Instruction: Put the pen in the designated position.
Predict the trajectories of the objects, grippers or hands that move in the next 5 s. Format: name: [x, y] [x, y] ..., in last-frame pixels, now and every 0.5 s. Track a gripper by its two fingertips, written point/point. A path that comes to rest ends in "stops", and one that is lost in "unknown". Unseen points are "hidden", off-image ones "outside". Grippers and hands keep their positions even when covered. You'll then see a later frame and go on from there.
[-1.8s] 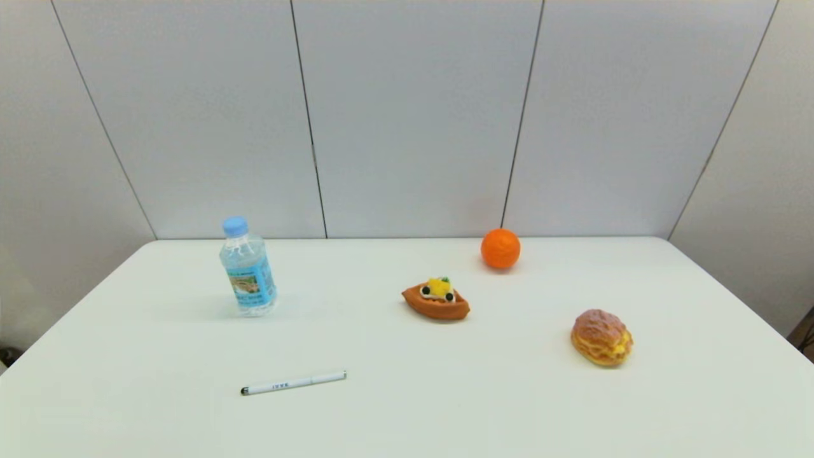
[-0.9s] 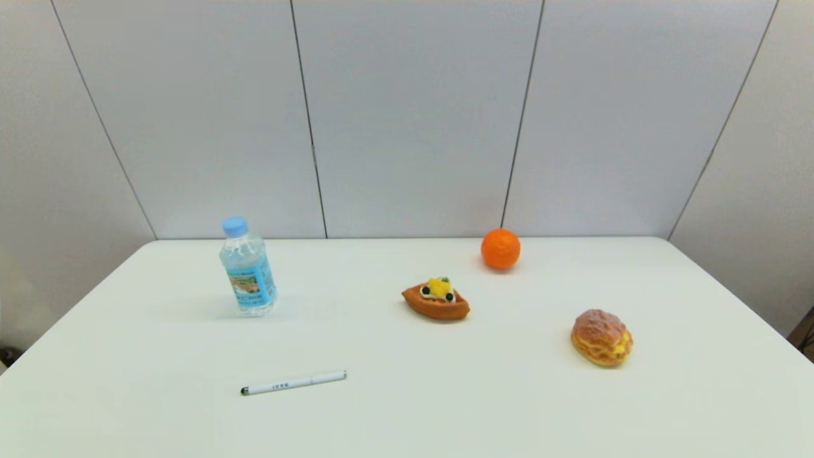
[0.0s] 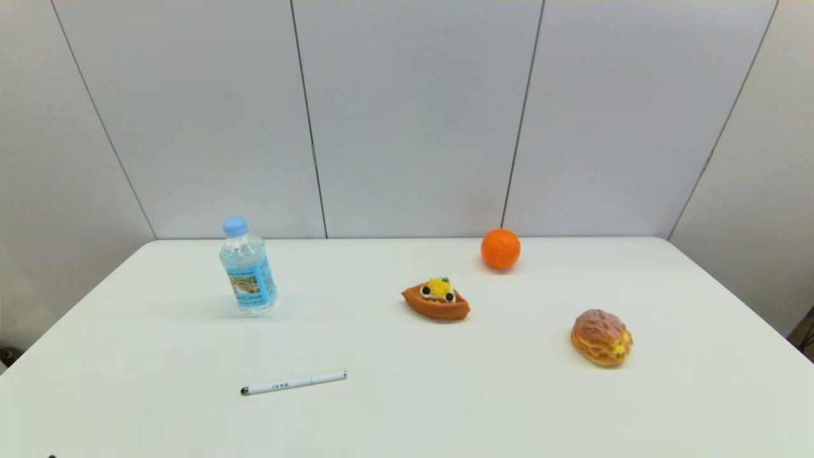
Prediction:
robot's left gripper: outside/[54, 454] [13, 275]/[108, 306] [171, 269]/[181, 345] [247, 314]/[226, 393] [295, 329]/[275, 401] [303, 333]/[288, 398] [302, 334]/[293, 398] [301, 334]/[294, 397] [297, 334]/[292, 398] [296, 342]/[291, 407] [297, 347]/[292, 412]

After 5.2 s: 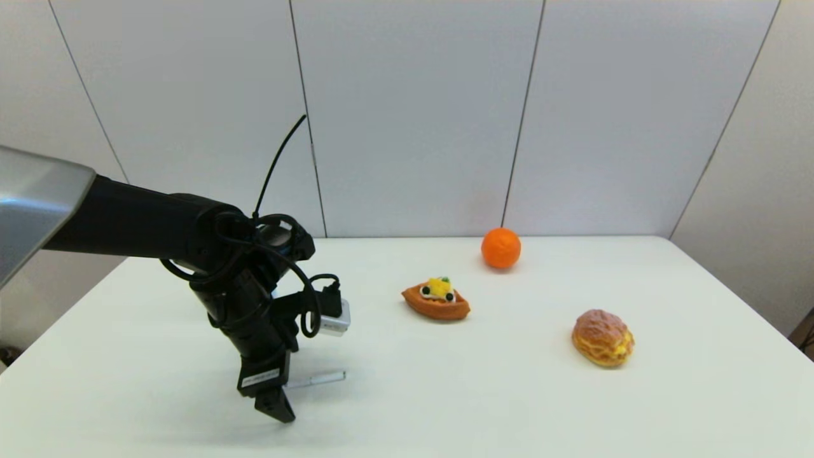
white pen: [294, 383] [294, 383] [294, 381] [269, 376] [227, 372] [184, 367] [129, 346] [132, 292] [167, 262] [207, 258] [232, 255]
robot's left gripper: [298, 347]/[293, 412] [298, 348]/[292, 410] [296, 365]/[294, 386] [294, 372]/[294, 375] [269, 358]/[269, 361] [184, 362]/[184, 365] [127, 342]/[128, 344] [136, 285]/[137, 287] [169, 257]/[170, 258] [215, 255]/[215, 257] [234, 254]/[235, 256]

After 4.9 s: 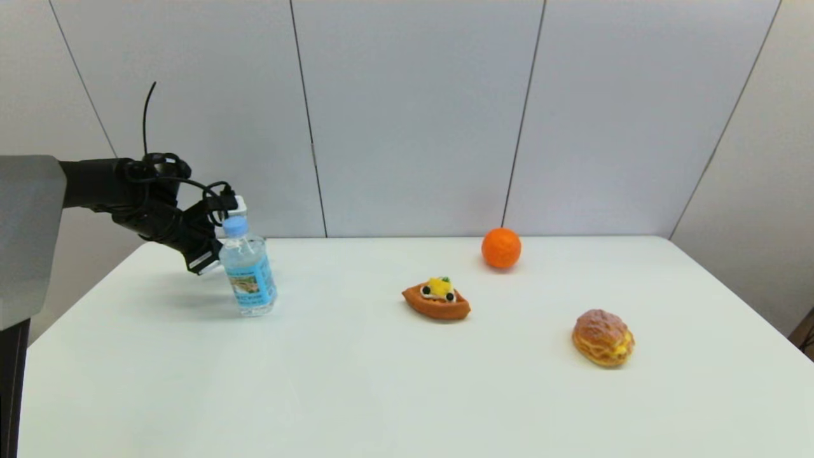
white pen: [232, 256] [235, 247] [238, 238] [241, 230] [251, 234] [261, 240] [261, 247] [261, 251] [261, 252] [272, 266] [273, 267]
robot's left gripper: [233, 255]/[234, 256] [241, 250]/[241, 252] [236, 243]/[237, 244] [241, 229]/[241, 231] [254, 231]/[254, 233] [262, 239]/[262, 240] [263, 245]/[264, 246] [264, 254]/[264, 256] [263, 253]/[264, 254] [261, 247]/[265, 260] [246, 236]/[255, 260]

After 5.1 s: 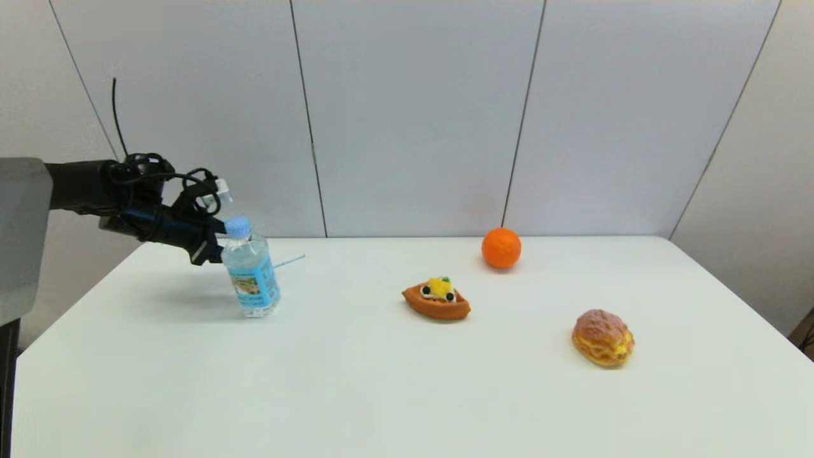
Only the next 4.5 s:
robot's left gripper: [239, 233]/[248, 258] [136, 170]/[159, 205] [32, 133]/[85, 183] outside/[44, 329] outside outside outside outside outside outside

